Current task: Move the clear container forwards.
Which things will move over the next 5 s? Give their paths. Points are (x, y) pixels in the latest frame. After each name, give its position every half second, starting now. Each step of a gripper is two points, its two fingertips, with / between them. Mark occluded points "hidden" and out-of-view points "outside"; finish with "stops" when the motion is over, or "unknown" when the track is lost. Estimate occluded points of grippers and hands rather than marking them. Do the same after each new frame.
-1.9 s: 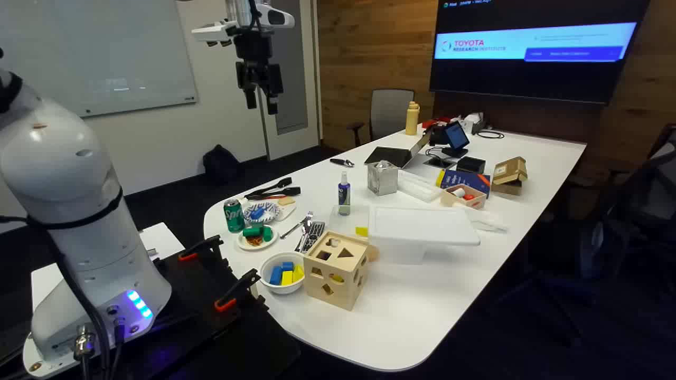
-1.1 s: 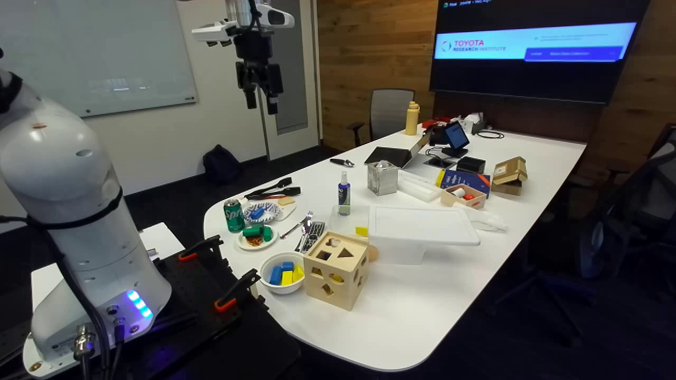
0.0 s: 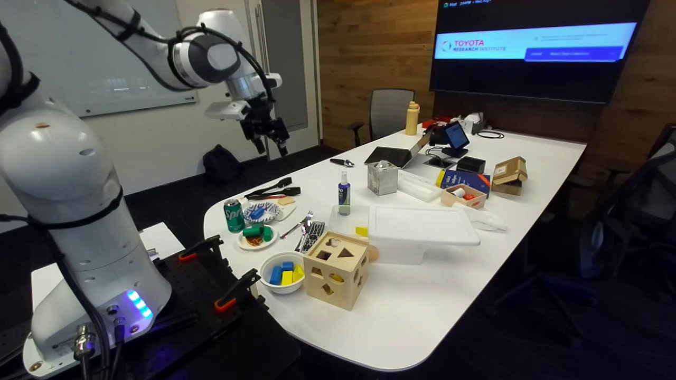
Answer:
gripper: (285, 154)/(264, 152) (296, 169)/(277, 172) (296, 189)/(278, 192) (297, 192)/(279, 192) (299, 189)/(281, 190) (314, 185)/(297, 190) (331, 214)/(315, 220) (337, 210)/(321, 212) (350, 195)/(334, 199) (362, 203)/(347, 210) (370, 212)/(357, 219)

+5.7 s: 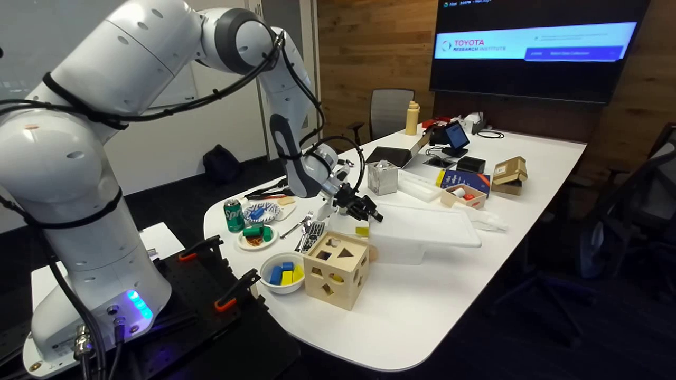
white plastic lid: (424, 226) (420, 211) (409, 210) (385, 207) (372, 208) (364, 210) (359, 208) (358, 208) (358, 211) stops
clear plastic container: (377, 234) (377, 233) (377, 233) (375, 231) (370, 230) (364, 230) (359, 228) stops
gripper: (380, 220)/(373, 223) (379, 214)/(379, 214) (369, 208)/(369, 208) (344, 204)/(344, 204) (332, 203)/(332, 204) (324, 206)/(324, 207) (320, 203)/(320, 204) (320, 201)/(320, 202) (319, 204)/(316, 208) (317, 208)/(305, 215) (317, 211)/(301, 217)

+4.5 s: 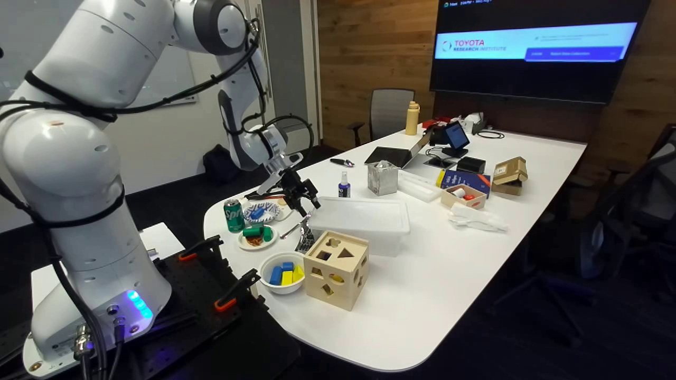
gripper: (317, 208)/(305, 215) (317, 211)/(302, 217) (331, 203)/(315, 209) (344, 210)/(329, 218) (350, 216)/(335, 226) (350, 225)/(335, 235) (349, 223)/(335, 233) (347, 225)/(332, 232) (347, 225)/(332, 231) (350, 216)/(335, 223) (341, 210)/(325, 213)

